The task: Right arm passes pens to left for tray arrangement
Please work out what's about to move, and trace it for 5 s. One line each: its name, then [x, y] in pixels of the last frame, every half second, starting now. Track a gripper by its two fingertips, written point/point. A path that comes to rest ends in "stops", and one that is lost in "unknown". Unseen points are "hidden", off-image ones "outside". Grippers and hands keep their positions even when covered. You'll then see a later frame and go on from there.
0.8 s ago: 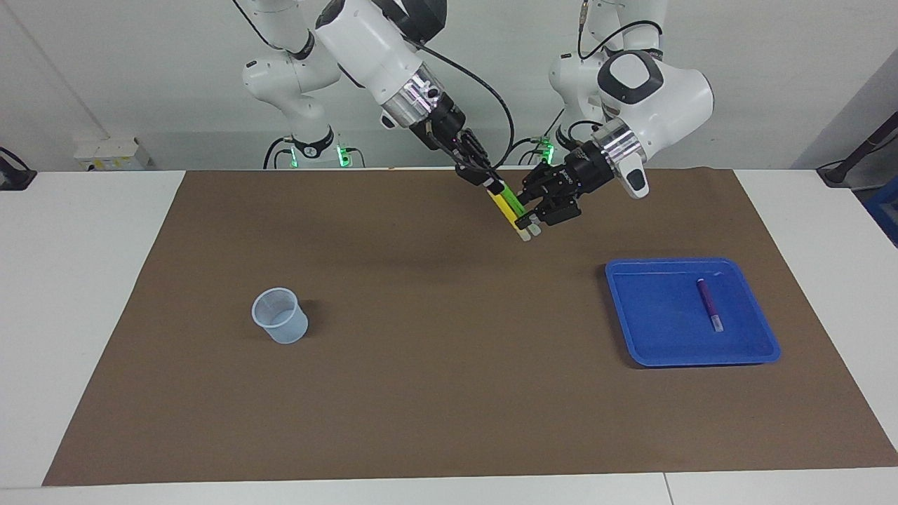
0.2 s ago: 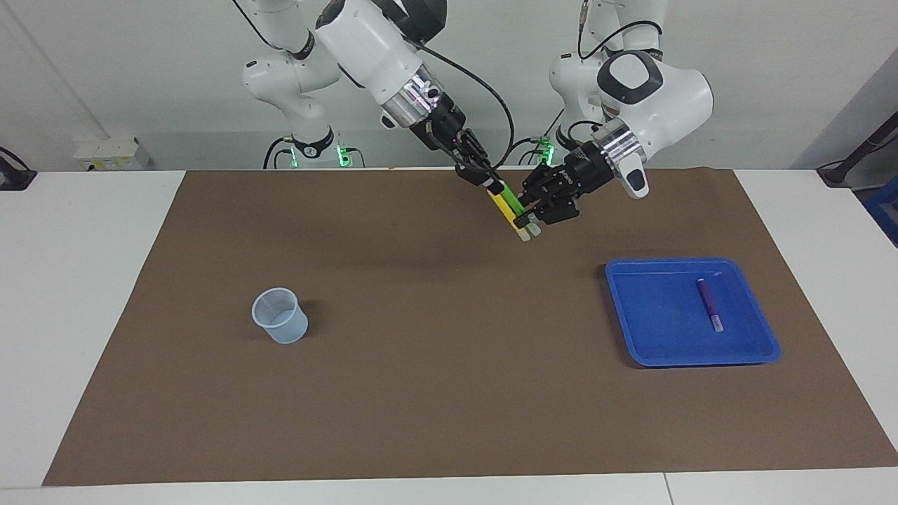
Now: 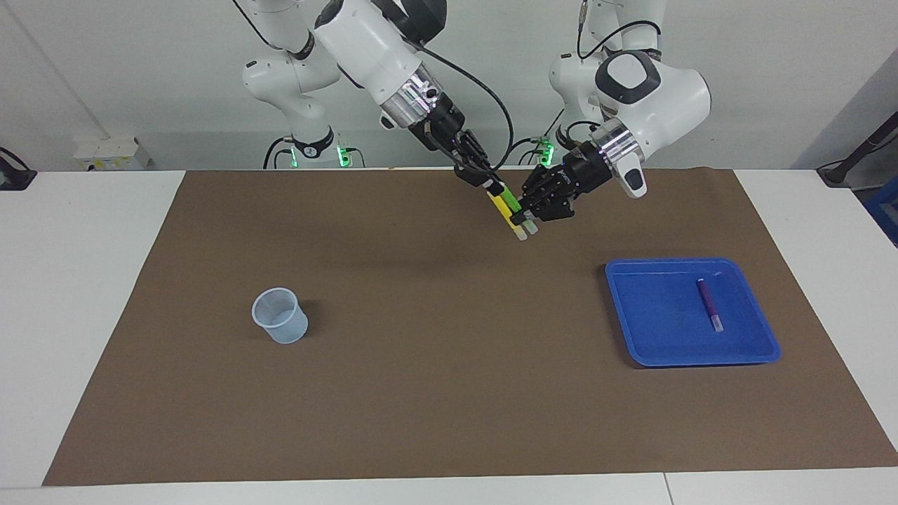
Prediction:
yellow pen: [507, 215] [507, 215] [515, 219] [524, 223] [560, 238] [608, 255] [640, 275] [659, 305] [660, 309] [653, 311] [651, 313]
green pen: [516, 208] [517, 208] [525, 211] [533, 216] [568, 231] [614, 250] [645, 271] [666, 301] [667, 306] [667, 312] [680, 315]
robot's left gripper: [514, 223]/[511, 217] [515, 223]/[511, 217] [522, 225]/[519, 220] [531, 230]/[527, 225] [568, 246]/[567, 243] [617, 264]/[620, 263] [647, 285]/[652, 284] [661, 315]/[667, 315] [660, 315]/[666, 315] [655, 314]/[675, 315] [665, 313]/[695, 315]
robot's right gripper: [500, 188]/[500, 193] [500, 188]/[501, 193] [500, 184]/[502, 195] [495, 177]/[499, 198] [467, 186]/[484, 204] [388, 209]/[421, 222] [335, 208]/[376, 216] [286, 184]/[332, 189] [254, 169]/[302, 171] stops

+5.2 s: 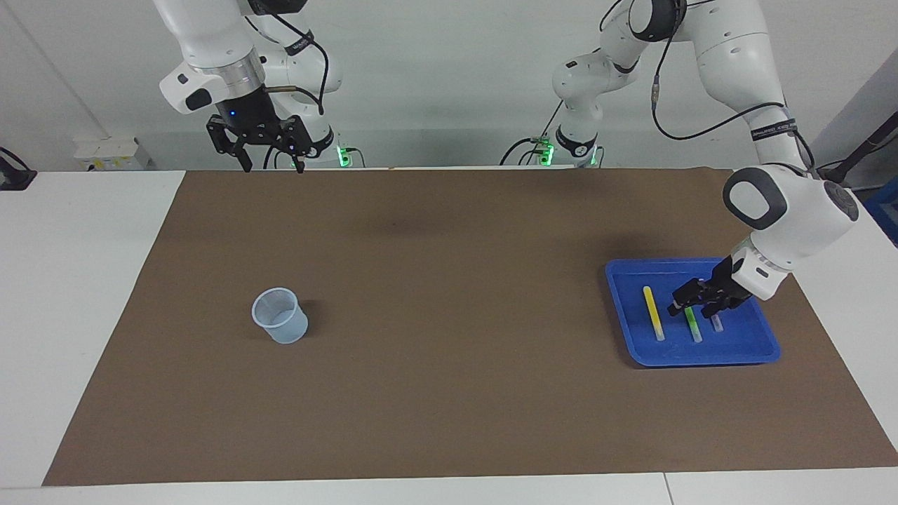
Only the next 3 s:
robot's left gripper: [673, 314]/[704, 316] [701, 292]/[742, 293] [700, 247]/[750, 246] [698, 194]/[750, 192] [680, 189]/[729, 188] stops
robot's right gripper: [251, 169]/[300, 170] [245, 169]/[294, 171] [245, 169]/[293, 171] [237, 171]/[286, 173] [231, 177]/[281, 174] [216, 178]/[268, 176] [219, 180]/[270, 178]

